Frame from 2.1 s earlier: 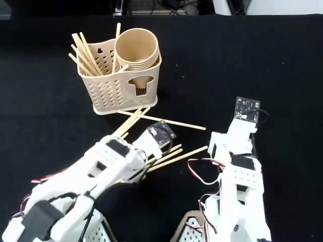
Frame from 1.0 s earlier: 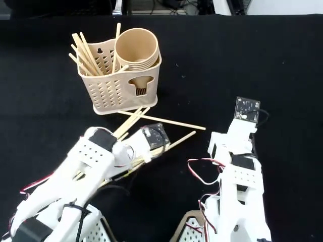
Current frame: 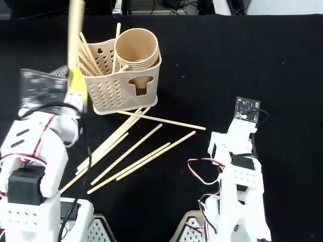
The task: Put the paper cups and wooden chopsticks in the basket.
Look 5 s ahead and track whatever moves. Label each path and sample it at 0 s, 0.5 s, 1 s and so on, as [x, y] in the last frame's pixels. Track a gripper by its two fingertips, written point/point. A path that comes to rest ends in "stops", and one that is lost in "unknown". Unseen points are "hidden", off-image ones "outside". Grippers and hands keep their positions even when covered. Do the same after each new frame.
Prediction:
wooden chopstick: [162, 120] [162, 120] [162, 120] [162, 120] [162, 120] [162, 120] [162, 120] [162, 122] [163, 123] [163, 123] [165, 135]
wooden chopstick: [94, 163] [94, 163] [94, 163] [94, 163] [94, 163] [94, 163] [96, 164] [99, 167] [103, 170] stops
wooden chopstick: [109, 141] [109, 141] [109, 141] [109, 141] [109, 141] [109, 141] [109, 141] [109, 143] [109, 148] [111, 150] [112, 153]
wooden chopstick: [115, 139] [115, 139] [115, 139] [115, 139] [115, 139] [115, 139] [115, 139] [116, 140] [117, 142] [119, 145] [123, 149]
wooden chopstick: [110, 138] [110, 138] [110, 138] [110, 138] [110, 138] [110, 138] [110, 138] [110, 139] [108, 143] [111, 146] [115, 150]
wooden chopstick: [75, 38] [63, 21] [88, 30] [104, 48] [108, 58] [111, 67] stops
wooden chopstick: [73, 40] [62, 22] [82, 38] [89, 62] [90, 65] [90, 68] stops
left gripper: [69, 66]/[77, 69] [63, 30]/[73, 29] [81, 38]/[91, 37] [86, 66]/[100, 67] [91, 109]/[102, 115] [94, 143]/[105, 153] [95, 143]/[106, 153] [96, 145]/[107, 156] [99, 149]/[106, 161] [102, 152]/[108, 162] [106, 155]/[110, 160]

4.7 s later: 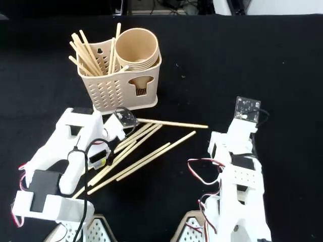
wooden chopstick: [164, 123] [166, 143] stops
wooden chopstick: [122, 148] [124, 149] [122, 136] [121, 124] [78, 69] [47, 26] [69, 26] [87, 39] [90, 76] stops
wooden chopstick: [114, 150] [115, 151] [113, 139] [110, 128] [71, 73] [45, 29] [67, 28] [86, 41] [92, 65] stops
left gripper: [105, 155]/[110, 161] [106, 155]/[110, 160] [99, 147]/[102, 152] [91, 139]/[95, 143] [77, 88]/[86, 88] [68, 47]/[81, 44] [82, 49]/[92, 47] [90, 51]/[103, 48] [77, 51]/[89, 49] [67, 107]/[79, 107] [58, 153]/[70, 153]
right gripper: [226, 151]/[233, 152] [226, 151]/[233, 152] [226, 151]/[233, 152] [226, 151]/[233, 152] [226, 151]/[233, 152] [225, 151]/[232, 152] [224, 150]/[231, 151] [223, 150]/[230, 151] [223, 150]/[230, 151] [218, 146]/[226, 145] [207, 145]/[215, 142]

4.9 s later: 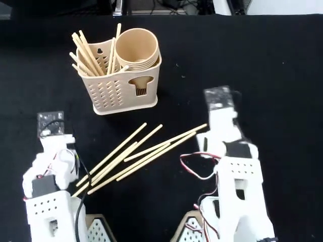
wooden chopstick: [156, 156] [156, 156] [156, 156] [156, 156] [158, 168] [156, 164] [153, 160] [151, 157] [153, 153] [156, 148] [158, 142]
wooden chopstick: [129, 168] [129, 168] [129, 168] [129, 168] [126, 164] [124, 161] [124, 161] [124, 159] [127, 153] [130, 145] [135, 145]
wooden chopstick: [127, 155] [127, 155] [127, 155] [127, 155] [121, 157] [120, 154] [120, 153] [121, 152] [125, 148] [130, 141] [138, 133]
wooden chopstick: [103, 170] [103, 170] [103, 170] [103, 170] [103, 169] [99, 164] [99, 164] [98, 161] [92, 152] [89, 149] [89, 149]
wooden chopstick: [112, 154] [112, 154] [112, 154] [112, 154] [112, 154] [111, 153] [111, 152] [110, 150] [108, 142] [105, 137] [105, 137]
left gripper: [58, 152]/[70, 153] [60, 156]/[71, 156] [63, 159]/[72, 159] stops
right gripper: [214, 142]/[222, 141] [178, 155]/[188, 144] [143, 168]/[154, 147] [141, 170]/[147, 144] [139, 170]/[144, 143] [137, 163]/[141, 141] [136, 159]/[140, 139] [136, 156]/[140, 138] [139, 153]/[145, 136] [145, 146]/[152, 132] [154, 143]/[161, 129]

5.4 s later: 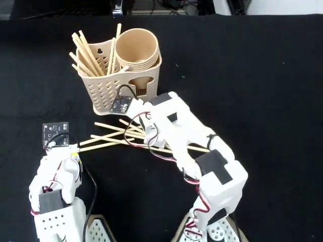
wooden chopstick: [166, 142] [172, 145] [169, 148] [167, 150] [166, 147] stops
wooden chopstick: [158, 142] [155, 139] [155, 146] [155, 152] [151, 156] [149, 159] [149, 159] [147, 150] [145, 127] [130, 100] [108, 71]
wooden chopstick: [135, 145] [135, 145] [135, 145] [135, 146] [134, 150] [133, 155] [133, 158] [132, 147] [129, 122] [116, 94] [97, 64]
wooden chopstick: [138, 135] [134, 133] [131, 136] [130, 137] [134, 136] [137, 136] stops
right gripper: [154, 143]/[161, 130] [153, 143]/[163, 130] [151, 149]/[160, 135] [148, 154]/[158, 139] [145, 159]/[154, 142] [143, 162]/[151, 144] [145, 161]/[150, 148] [146, 151]/[149, 146] [145, 129]/[148, 124] [131, 103]/[134, 98] [108, 74]/[112, 70]

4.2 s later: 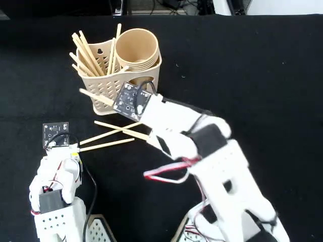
wooden chopstick: [166, 145] [166, 145] [166, 145] [166, 145] [166, 145] [166, 145] [166, 145] [165, 146] [162, 145] [146, 141] [105, 102]
wooden chopstick: [144, 117] [121, 89] [99, 60] [81, 38] [79, 47] [79, 52] stops
wooden chopstick: [127, 111] [108, 82] [90, 53] [76, 35] [84, 61] [90, 81] stops
wooden chopstick: [137, 136] [137, 136] [137, 136] [137, 136] [137, 136] [137, 136] [137, 136] [137, 135] [134, 135] [120, 134] [71, 86]
right gripper: [145, 120]/[148, 115] [122, 92]/[126, 87] [98, 63]/[103, 58] [81, 42]/[88, 37] [90, 51]/[100, 45] [105, 76]/[117, 69] [145, 147]/[154, 136] [156, 148]/[163, 138] [158, 146]/[161, 141] [149, 144]/[151, 139] [104, 104]/[107, 99]

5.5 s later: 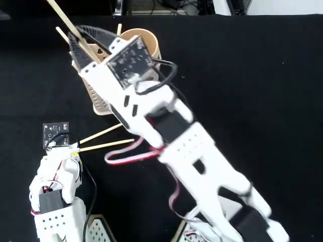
wooden chopstick: [71, 27] [72, 22] [75, 25] [71, 38] [67, 50] [66, 53] [66, 53] [67, 53] [72, 55] [79, 56] [86, 61]
wooden chopstick: [79, 52] [79, 52] [79, 53] [79, 54] [80, 54] [80, 54] [80, 54] [80, 54] [84, 56] [89, 59] [92, 60]
wooden chopstick: [56, 8] [62, 8] [73, 19] [78, 33] [83, 48] [84, 50] [84, 50] [84, 50] [93, 55] [104, 60] [111, 64]
left gripper: [64, 159]/[74, 159] [64, 159]/[74, 159] [64, 159]/[74, 159] [64, 159]/[74, 159] [64, 159]/[74, 159] [49, 131]/[59, 132] [30, 96]/[42, 98] [12, 61]/[24, 63] [23, 49]/[34, 52] [41, 43]/[52, 47] [59, 71]/[69, 76]
right gripper: [69, 33]/[76, 27] [74, 30]/[80, 26] [86, 47]/[92, 42] [104, 69]/[112, 62] [122, 90]/[132, 82] [143, 111]/[154, 103] [165, 130]/[175, 125] [187, 150]/[197, 146] [192, 154]/[201, 151] stops

